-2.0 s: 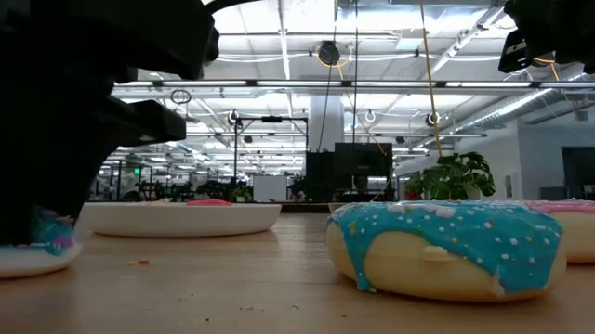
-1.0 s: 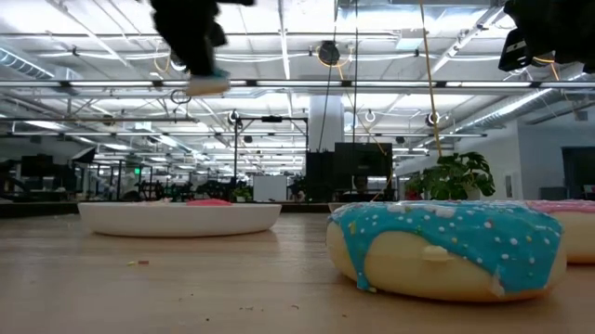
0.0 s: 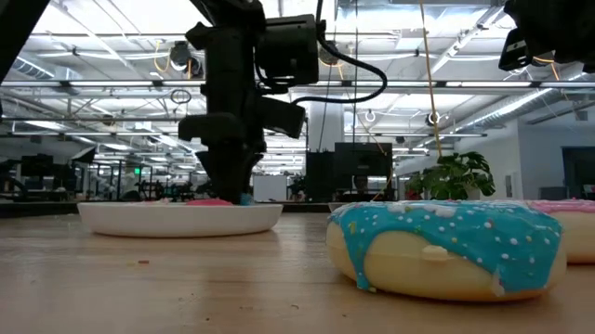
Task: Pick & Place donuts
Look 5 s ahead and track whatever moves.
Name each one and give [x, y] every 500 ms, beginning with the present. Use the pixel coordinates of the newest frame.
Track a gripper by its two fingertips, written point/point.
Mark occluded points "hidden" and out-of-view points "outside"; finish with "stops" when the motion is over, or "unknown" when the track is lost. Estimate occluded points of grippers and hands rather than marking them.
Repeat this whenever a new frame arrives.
small blue-frosted donut: [232, 206] [236, 178] [236, 180] [247, 179] [250, 177] [253, 177] [254, 198] [249, 205] [245, 212] stops
robot's left gripper: [238, 212]/[232, 214] [251, 181]/[243, 182] [249, 183]/[244, 186] [254, 186]/[257, 181] [253, 183]/[257, 179] [256, 181]/[259, 179] [261, 181]/[266, 178] [254, 170]/[257, 167] [202, 13]/[200, 6] [164, 32]/[164, 32] [151, 56]/[151, 56]
robot's right gripper: [511, 16]/[511, 16] [511, 12]/[511, 12] [509, 14]/[509, 14] [465, 49]/[465, 49] [368, 95]/[368, 95] [296, 136]/[296, 136] [282, 162]/[282, 162] [302, 112]/[302, 112] [435, 6]/[435, 6] outside [447, 17]/[447, 17]

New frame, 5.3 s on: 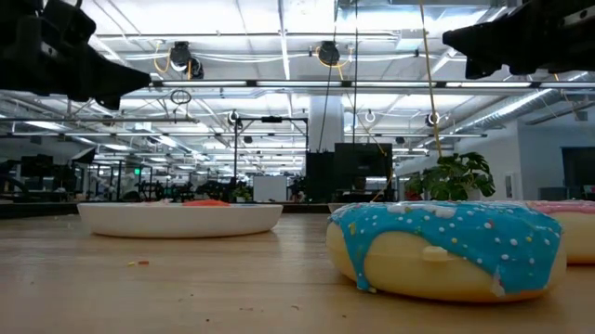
large blue-frosted donut: [446, 250] [446, 250] [446, 250] [446, 250] [446, 250] [446, 250] [446, 251] [431, 248] [398, 164] [375, 83] [393, 165]
robot's left gripper: [153, 78]/[153, 77] [156, 95]/[156, 95] [160, 99]/[160, 99] [161, 93]/[161, 93] [161, 89]/[161, 88] [161, 94]/[161, 94] stops
robot's right gripper: [447, 25]/[447, 25] [441, 33]/[441, 33] outside [405, 54]/[405, 54] [421, 79]/[409, 88] [385, 96]/[357, 118] [409, 188]/[377, 189] [424, 256]/[388, 244] [370, 162]/[368, 162] [369, 75]/[368, 76] [389, 168]/[389, 168]

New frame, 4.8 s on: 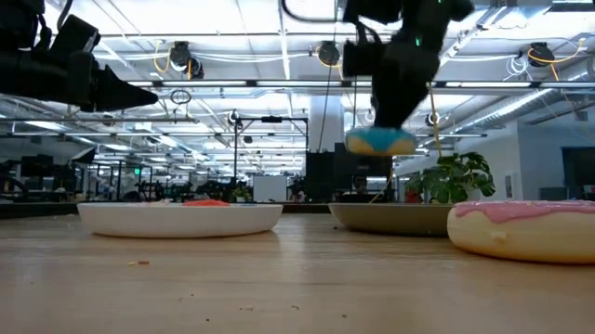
large blue-frosted donut: [380, 142] [413, 199] [407, 201] [401, 206] [397, 211] stops
large pink-frosted donut: [537, 231] [537, 231] [537, 231] [537, 231] [537, 231] [537, 231] [537, 231] [536, 231] [535, 231] [543, 229] [479, 87]
robot's right gripper: [379, 139]/[378, 140] [407, 191]/[407, 191] [402, 191]/[403, 191] [397, 176]/[399, 174] [397, 101]/[390, 112] [591, 79]/[529, 104] outside outside/[550, 141] [584, 211]/[523, 200] [570, 232]/[549, 227] [478, 92]/[476, 93]

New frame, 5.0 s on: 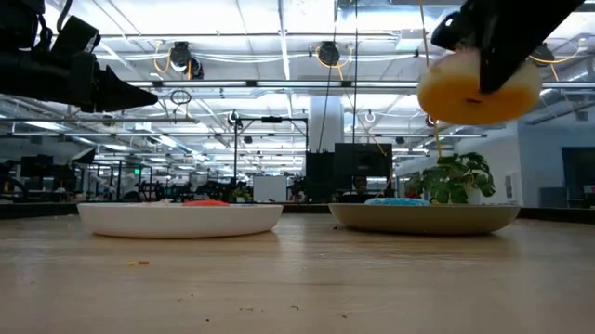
large pink-frosted donut: [479, 87] [485, 180] [470, 191] [455, 202] [443, 211] stops
chocolate-drizzled donut: hidden hidden hidden hidden hidden hidden hidden hidden hidden [584, 174] [455, 88]
robot's right gripper: [478, 92]/[476, 93] [489, 175]/[488, 175] [481, 195]/[475, 194] [470, 181]/[453, 181] [476, 118]/[459, 127] outside/[583, 62] outside outside outside outside [394, 62]/[393, 63]

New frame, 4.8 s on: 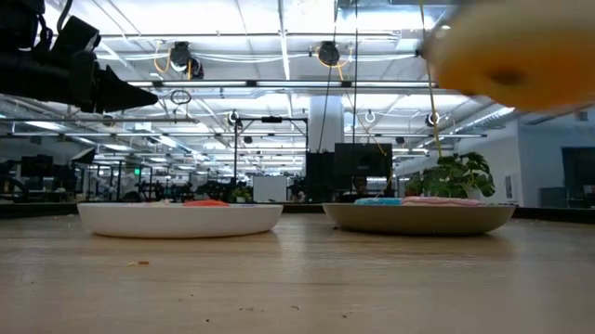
large blue-frosted donut: [386, 211] [386, 211] [388, 207] [393, 209] [394, 210] stops
large pink-frosted donut: [443, 211] [443, 211] [447, 211] [454, 211] [457, 211] [463, 211] [476, 211] stops
chocolate-drizzled donut: [521, 52] [356, 143] [365, 200] [372, 196] [374, 188] [370, 174] [373, 166] [382, 169] stops
tan plate: [418, 218] [418, 218] [421, 218] [428, 218] [430, 218] [434, 218] [444, 219] stops
robot's left gripper: [161, 99]/[161, 98] [160, 103]/[160, 103] [160, 105]/[160, 104] [160, 105]/[160, 105] [160, 106]/[160, 106] [160, 105]/[160, 105] [160, 100]/[160, 100] [173, 71]/[172, 71] [247, 84]/[247, 84] [329, 95]/[329, 95] [369, 115]/[370, 115]
robot's right gripper: [479, 81]/[477, 83] [355, 136]/[355, 136] [366, 195]/[365, 194] [376, 196]/[371, 191] [374, 181]/[368, 177] [388, 180]/[380, 178] [383, 167]/[376, 166] [384, 167]/[378, 166] [386, 167]/[381, 167] [389, 167]/[386, 170] [384, 166]/[382, 169]

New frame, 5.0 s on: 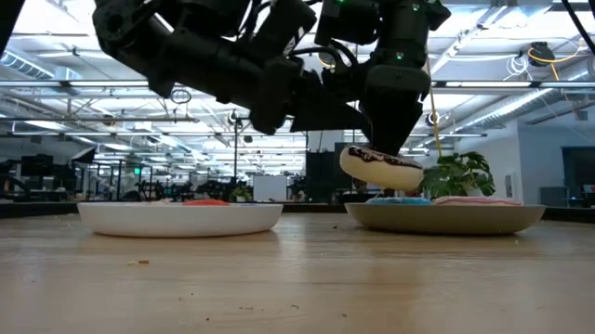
chocolate-drizzled donut: [381, 168] [379, 172] [383, 176] [415, 189] stops
robot's left gripper: [369, 115]/[370, 115] [364, 137]/[364, 137] [378, 164]/[378, 164] [387, 156]/[387, 157] [384, 141]/[384, 142] outside [185, 21]/[185, 21] [174, 32]/[174, 32] [158, 71]/[158, 71] [155, 90]/[155, 90] [156, 92]/[154, 91]
robot's right gripper: [384, 166]/[382, 169] [381, 168]/[381, 170] [383, 169]/[384, 171] [404, 162]/[398, 172] [398, 148]/[394, 151] [432, 42]/[426, 50] [461, 26]/[461, 26] [484, 23]/[484, 23] [479, 68]/[479, 68] [472, 81]/[472, 81] [471, 77]/[471, 77]

